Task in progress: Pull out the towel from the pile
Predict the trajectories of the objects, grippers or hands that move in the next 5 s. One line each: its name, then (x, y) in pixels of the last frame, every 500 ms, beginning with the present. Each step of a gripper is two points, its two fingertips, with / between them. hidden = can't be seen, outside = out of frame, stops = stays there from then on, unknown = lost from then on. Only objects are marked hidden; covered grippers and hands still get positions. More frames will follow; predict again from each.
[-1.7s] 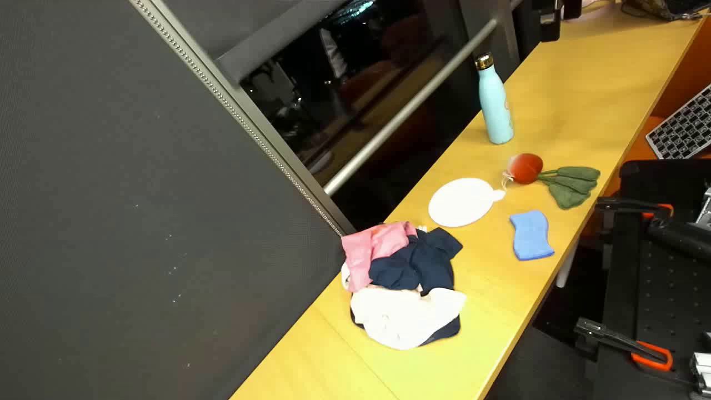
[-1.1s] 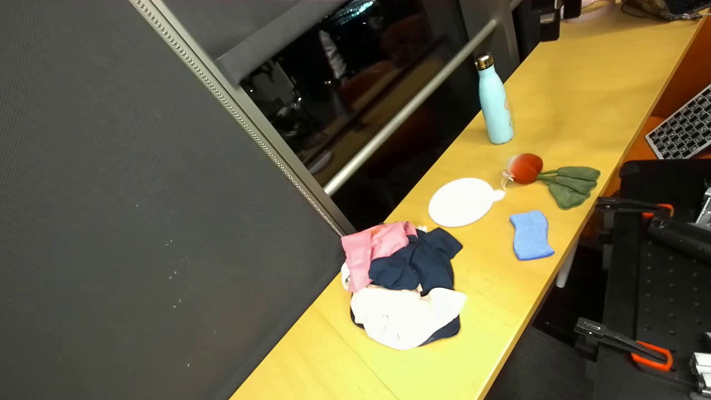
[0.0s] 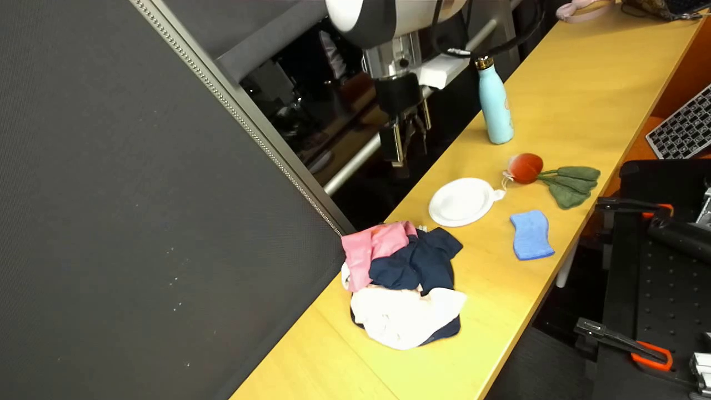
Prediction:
pink garment with orange print: (372, 251) (372, 251) (372, 251) (372, 252) (371, 254) (368, 256) (351, 258) (345, 269) (345, 283) (346, 296) (348, 297)
navy blue garment: (417, 272) (417, 272) (417, 272) (417, 272) (417, 272) (415, 271) (409, 270) (405, 272) (402, 276) (400, 279) (400, 281)
gripper: (421, 154)/(405, 175) (416, 175)/(403, 196) (399, 197)/(387, 221) (391, 211)/(379, 236) (391, 228)/(380, 252) (386, 241)/(381, 251) (367, 244)/(366, 246) (331, 234)/(330, 236) (326, 256)/(324, 258) (358, 274)/(354, 279) (347, 242)/(330, 251)

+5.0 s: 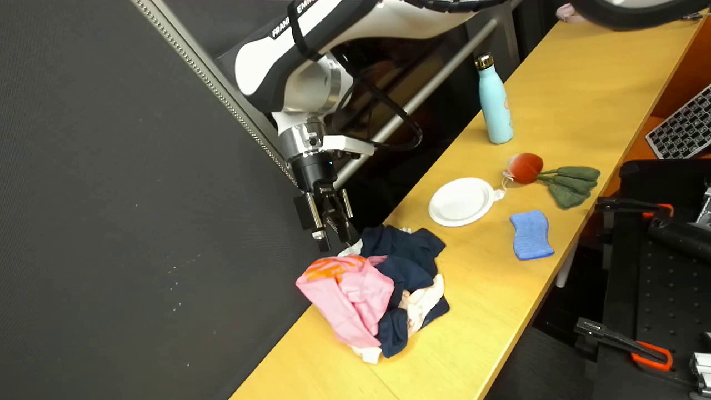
pink garment with orange print: (348, 297) (348, 297) (348, 297) (348, 297) (348, 297) (348, 297) (348, 297) (346, 294) (344, 291) (344, 293) (362, 309)
navy blue garment: (400, 281) (400, 281) (400, 281) (400, 281) (400, 281) (400, 281) (400, 281) (398, 281) (396, 280) (390, 281) (366, 284)
white towel: (362, 267) (362, 267) (362, 267) (362, 267) (362, 267) (362, 267) hidden hidden hidden hidden (295, 279)
gripper: (347, 242)/(330, 251) (378, 212)/(362, 227) (386, 230)/(376, 251) (374, 229)/(364, 253) (367, 231)/(356, 257) (365, 234)/(357, 261) (359, 240)/(352, 267) (361, 244)/(359, 266) (355, 249)/(355, 255) (341, 255)/(340, 259) (309, 263)/(307, 267)

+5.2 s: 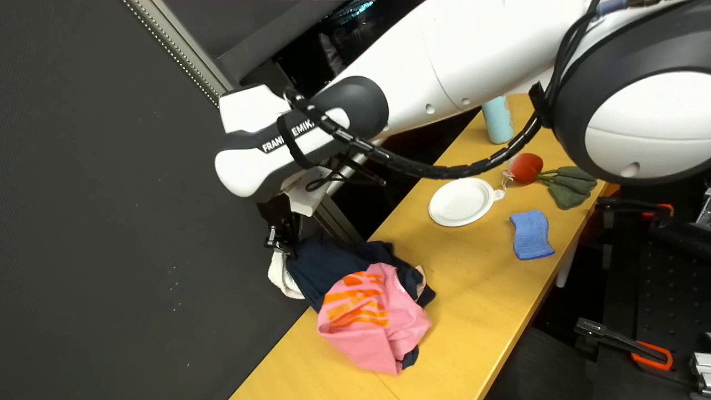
pink garment with orange print: (373, 318) (391, 329) stops
navy blue garment: (353, 284) (346, 295) (360, 305) stops
white towel: (295, 279) (289, 286) (312, 309) (323, 306) (324, 303) (323, 303) (323, 303) (323, 302) (323, 299) (322, 297) (323, 272)
gripper: (297, 254)/(295, 258) (290, 265)/(287, 268) (328, 297)/(325, 299) (354, 283)/(347, 295) (350, 250)/(342, 277) (330, 242)/(322, 269) (314, 254)/(306, 284) (312, 265)/(304, 297) (317, 280)/(313, 296) (315, 283)/(315, 285) (296, 249)/(296, 251)

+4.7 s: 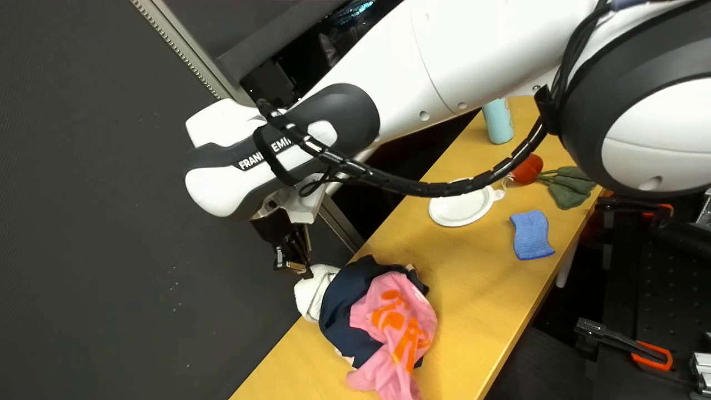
white towel: (322, 296) (324, 261) (325, 226) (332, 197) (361, 193) (390, 200) (419, 230) (446, 259) (452, 270) stops
gripper: (311, 274)/(311, 276) (284, 238)/(283, 240) (272, 191)/(271, 193) (297, 129)/(296, 130) (327, 80)/(325, 81) (346, 143)/(345, 145) (378, 193)/(377, 195) (418, 222)/(417, 224) (437, 252)/(436, 254) (409, 227)/(402, 245) (387, 198)/(374, 227)

